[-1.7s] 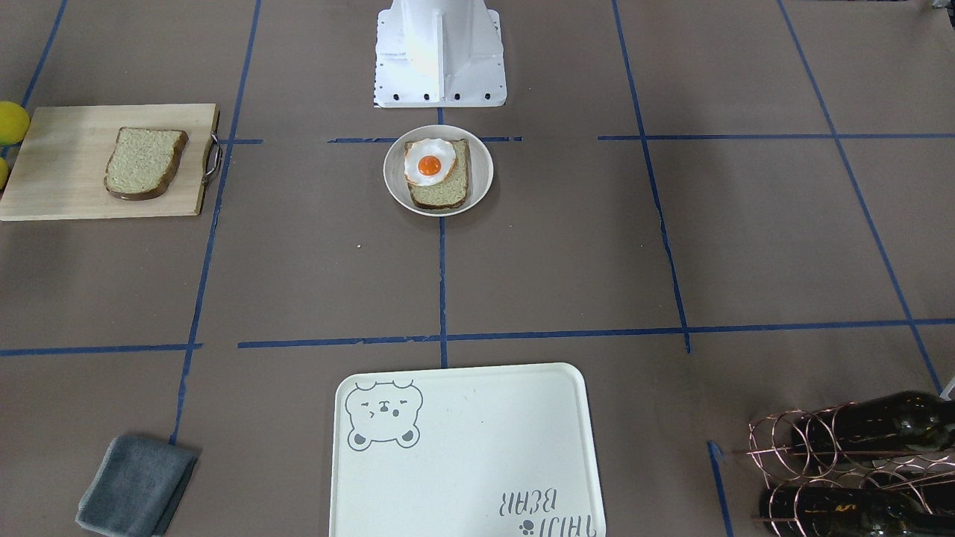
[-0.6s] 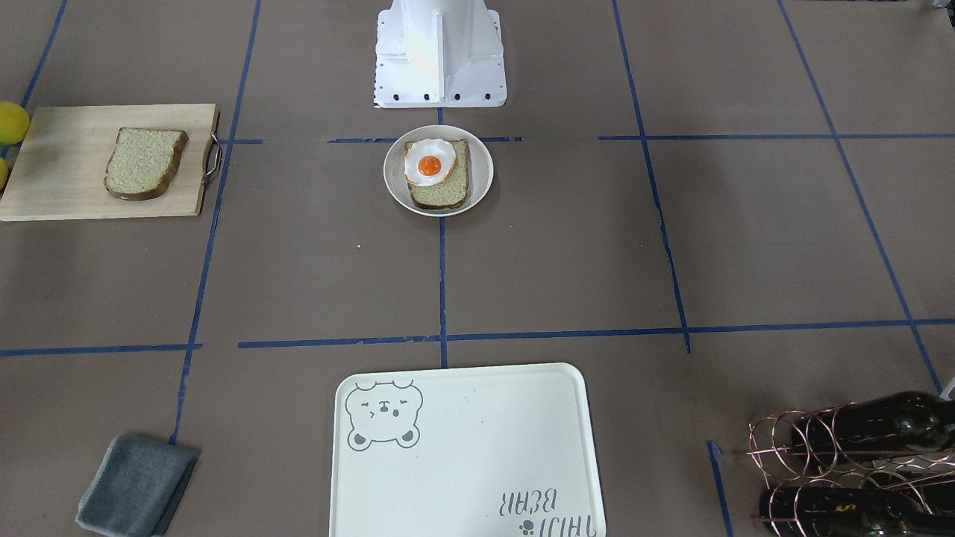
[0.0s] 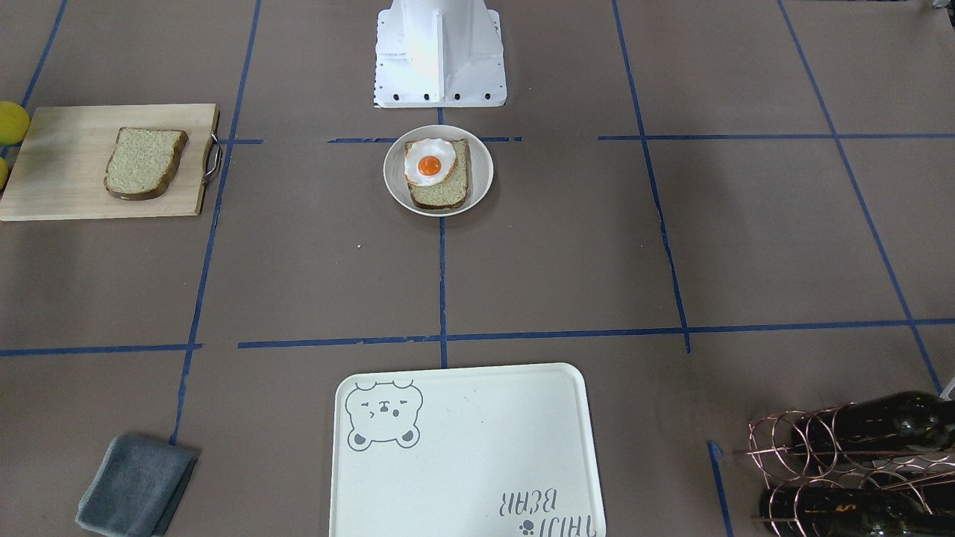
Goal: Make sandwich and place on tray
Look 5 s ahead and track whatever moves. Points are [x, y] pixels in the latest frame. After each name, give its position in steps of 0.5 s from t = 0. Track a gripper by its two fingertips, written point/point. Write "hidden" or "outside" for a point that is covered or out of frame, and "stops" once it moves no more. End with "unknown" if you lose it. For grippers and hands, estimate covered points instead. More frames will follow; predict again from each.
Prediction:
plain bread slice: [145, 163] [145, 163] [145, 163] [145, 163] [145, 163] [145, 163] [145, 163] [145, 163] [164, 155] [206, 147] [301, 163]
robot's right gripper: outside outside [29, 179]/outside [99, 161]/[53, 168] [114, 167]/[71, 170] [130, 168]/[101, 169] [121, 167]/[102, 169] [120, 168]/[109, 170] [124, 163]/[121, 164] [172, 149]/[170, 150] [268, 167]/[266, 168]

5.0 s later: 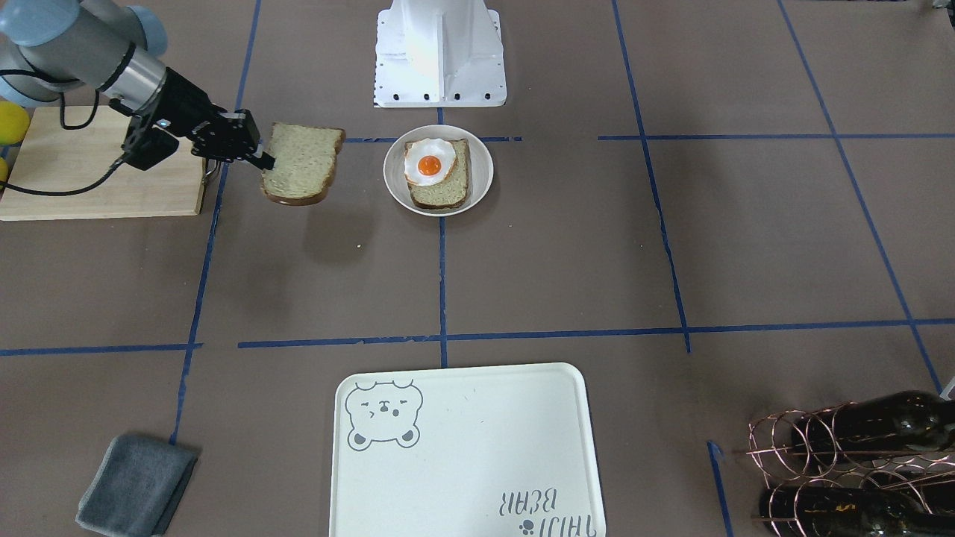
plain bread slice: [301, 163] [350, 161] [399, 158] [441, 157] stops
robot's left gripper: outside outside outside outside outside outside outside outside/[907, 203] [838, 208]/[782, 186] [695, 186]/[648, 166] [594, 175]/[550, 161]
robot's right gripper: [268, 167]/[266, 168] [375, 161]/[373, 162] [416, 158]/[414, 158] [416, 161]/[414, 162] [417, 159]/[412, 162] [399, 178]/[359, 191] [287, 237]/[235, 248] [112, 246]/[52, 260] outside outside outside

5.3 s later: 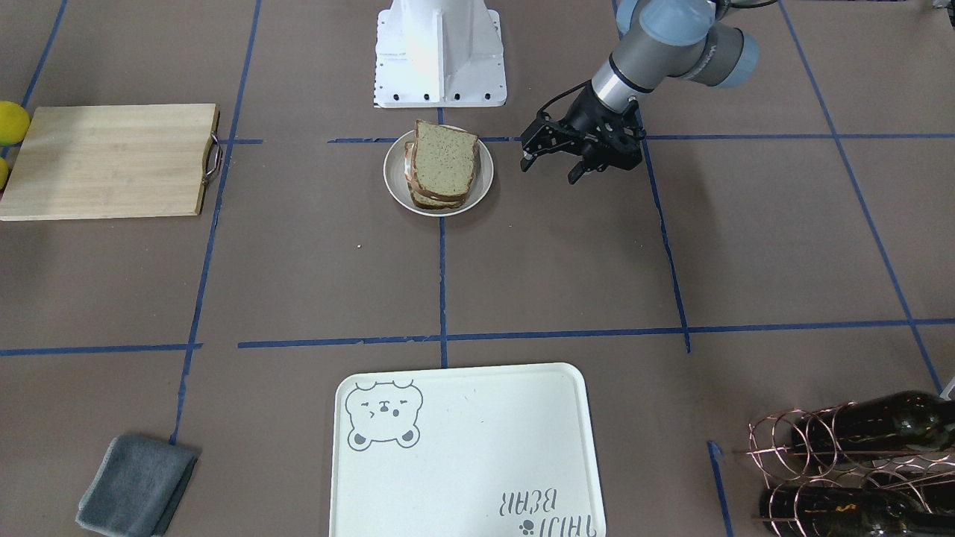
plain bread slice: [445, 161] [445, 161] [445, 161] [444, 160] [442, 159] [440, 158] [446, 170] [451, 260] [458, 339] [466, 409] [472, 428]
round white plate: [439, 170] [439, 170] [439, 170] [438, 170] [436, 169] [434, 169] [439, 179] [442, 267] [447, 343] [454, 411] [459, 429]
bread slice with egg topping: [437, 173] [437, 173] [437, 173] [436, 173] [435, 172] [433, 172] [437, 182] [439, 272] [445, 349] [453, 417] [457, 435]
fried egg: [430, 163] [430, 163] [430, 163] [429, 162] [427, 162] [425, 161] [430, 172] [431, 259] [435, 336] [442, 404] [446, 421]
robot's left gripper: [566, 181]/[523, 169] [529, 180]/[491, 170] [515, 177]/[479, 168] [499, 174]/[482, 170] [492, 174]/[483, 172] [485, 171]/[483, 171] [492, 180]/[490, 180] [503, 249]/[502, 248] [507, 345]/[505, 345] [523, 404]/[521, 404] [533, 432]/[529, 432]

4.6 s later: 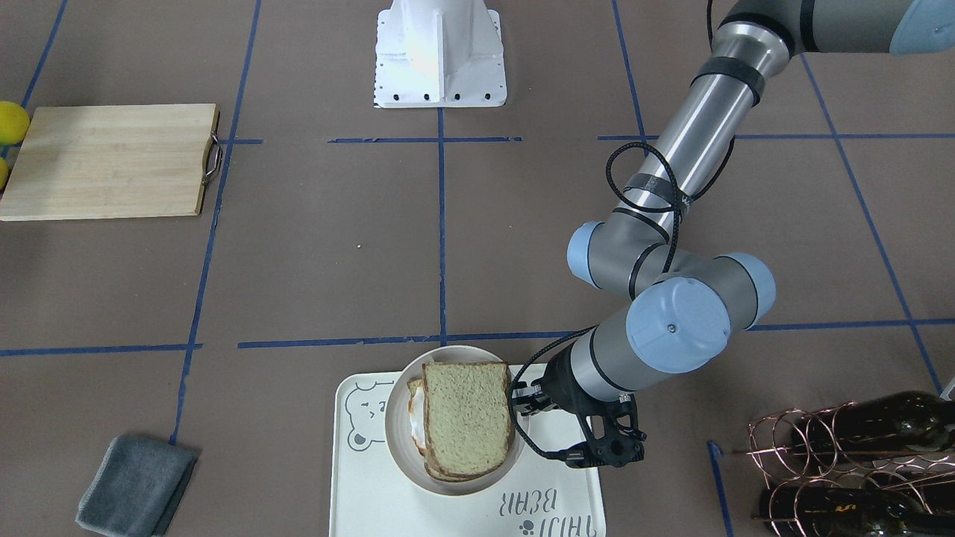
plain bread slice: [467, 419] [472, 430] [478, 440] [482, 449] stops
round white plate: [455, 421] [460, 430] [465, 439] [469, 447] stops
bread slice with egg topping: [454, 427] [458, 436] [462, 445] [466, 453] stops
fried egg: [443, 413] [447, 423] [451, 432] [454, 440] stops
robot's left gripper: [527, 410]/[525, 410] [533, 433]/[525, 433] [538, 431]/[499, 432] [551, 388]/[492, 384] [669, 277]/[612, 261] [908, 231]/[843, 213] outside/[954, 189] outside outside outside outside

